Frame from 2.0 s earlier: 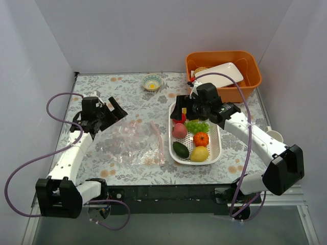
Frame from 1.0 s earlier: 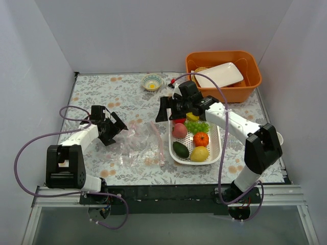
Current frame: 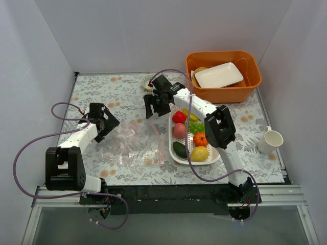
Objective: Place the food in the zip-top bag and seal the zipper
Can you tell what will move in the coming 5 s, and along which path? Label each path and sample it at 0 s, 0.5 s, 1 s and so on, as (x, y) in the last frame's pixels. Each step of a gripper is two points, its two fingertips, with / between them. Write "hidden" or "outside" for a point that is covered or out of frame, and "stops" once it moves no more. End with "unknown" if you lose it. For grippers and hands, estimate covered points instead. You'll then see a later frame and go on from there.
robot's left gripper: (104, 137)/(116, 125) (108, 136)/(112, 132) (106, 137)/(106, 136) (106, 137)/(106, 137) (105, 138)/(106, 137) (101, 139)/(102, 138) stops
robot's right gripper: (147, 118)/(158, 116) (148, 123)/(159, 121) (150, 127)/(157, 125) (147, 129)/(154, 128) (152, 127)/(152, 127) (155, 114)/(155, 114) (146, 118)/(155, 117) (146, 125)/(154, 124) (148, 126)/(152, 125) (150, 125)/(150, 125) (156, 121)/(156, 121)

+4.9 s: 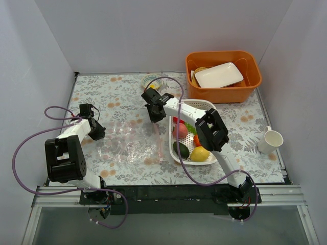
clear zip-top bag: (130, 142) (131, 140) (122, 140) (115, 140) (115, 140) (115, 140) (115, 140) (115, 139) (116, 138) (120, 133) (125, 129)
robot's left gripper: (102, 137)/(103, 136) (101, 138)/(102, 137) (95, 131)/(99, 127) (92, 123)/(105, 110) (130, 125)/(147, 121) (138, 137)/(149, 136) (140, 140)/(147, 140) (143, 139)/(144, 139) (143, 136)/(144, 136) (147, 127)/(147, 126) (151, 124)/(152, 124)
robot's right gripper: (155, 121)/(155, 121) (160, 118)/(160, 118) (152, 118)/(154, 118) (156, 110)/(165, 107) (181, 122)/(192, 121) (193, 121)/(203, 122) (193, 124)/(202, 125) (190, 126)/(198, 126) (184, 125)/(191, 126) (167, 127)/(174, 127) (156, 127)/(163, 126)

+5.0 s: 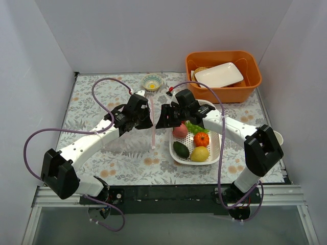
robot's left gripper: (151, 124)/(152, 124) (152, 125)/(153, 125) (153, 125)/(154, 125) (151, 126)/(151, 126) (138, 122)/(139, 122) (145, 123)/(149, 123) (145, 129)/(157, 127) (143, 132)/(154, 131) (147, 130)/(149, 129) (136, 127)/(137, 126) (138, 125)/(139, 125)
robot's right gripper: (156, 127)/(163, 126) (155, 123)/(161, 122) (154, 120)/(159, 120) (158, 121)/(158, 121) (161, 125)/(161, 125) (157, 124)/(157, 124) (156, 124)/(156, 124) (156, 124)/(156, 124) (158, 126)/(158, 126) (161, 128)/(161, 128) (159, 125)/(164, 125)

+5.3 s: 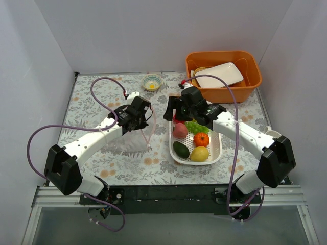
robot's left gripper: (141, 124)/(142, 124) (142, 128)/(143, 128) (144, 129)/(145, 128) (145, 128)/(146, 128) stops
robot's right gripper: (164, 116)/(177, 116) (187, 135)/(202, 136) (197, 129)/(212, 132) (191, 126)/(204, 131) (192, 121)/(204, 128) (193, 121)/(203, 128) (199, 126)/(200, 126) (199, 121)/(200, 122) (193, 125)/(203, 127) (194, 123)/(203, 128) (197, 124)/(198, 125)

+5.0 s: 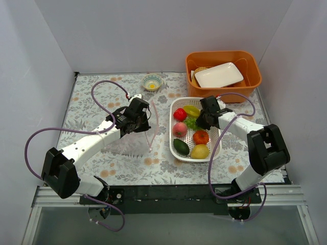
green grape bunch: (195, 124) (195, 124) (196, 124) (195, 124) (195, 124) (195, 120) (195, 113) (190, 110) (182, 113) (173, 115) (168, 115)
robot's right gripper: (197, 124)/(198, 125) (197, 122)/(201, 124) (199, 117)/(210, 123) (198, 121)/(207, 126) (201, 123)/(201, 123) (203, 116)/(203, 116) (204, 109)/(204, 109) (199, 106)/(199, 106) (185, 112)/(185, 112) (179, 111)/(179, 111) (175, 110)/(175, 110)

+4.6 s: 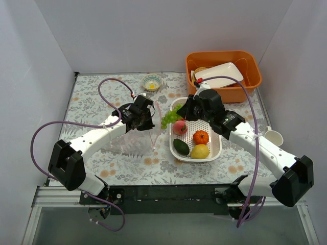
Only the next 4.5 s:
clear zip-top bag: (131, 130) (132, 131) (133, 131) (134, 130) (134, 130) (132, 127) (132, 127) (132, 127) (135, 118) (127, 115)
green grape bunch: (172, 116) (167, 116) (161, 121) (155, 128) (148, 135) (147, 127) (144, 129) (144, 128) (146, 121) (125, 125)
robot's left gripper: (151, 127)/(151, 127) (151, 128)/(151, 128) (150, 128)/(151, 128) (150, 125)/(151, 125) (149, 124)/(150, 124) (141, 116)/(141, 116) (139, 116)/(140, 116) (139, 116)/(140, 116) (139, 115)/(140, 115) (121, 98)/(122, 97)
robot's right gripper: (178, 111)/(178, 111) (173, 111)/(173, 111) (165, 117)/(165, 117) (159, 122)/(159, 122) (152, 125)/(162, 122) (174, 114)/(188, 115) (168, 122)/(179, 122) (159, 127)/(169, 129) (159, 124)/(159, 124) (143, 104)/(143, 104)

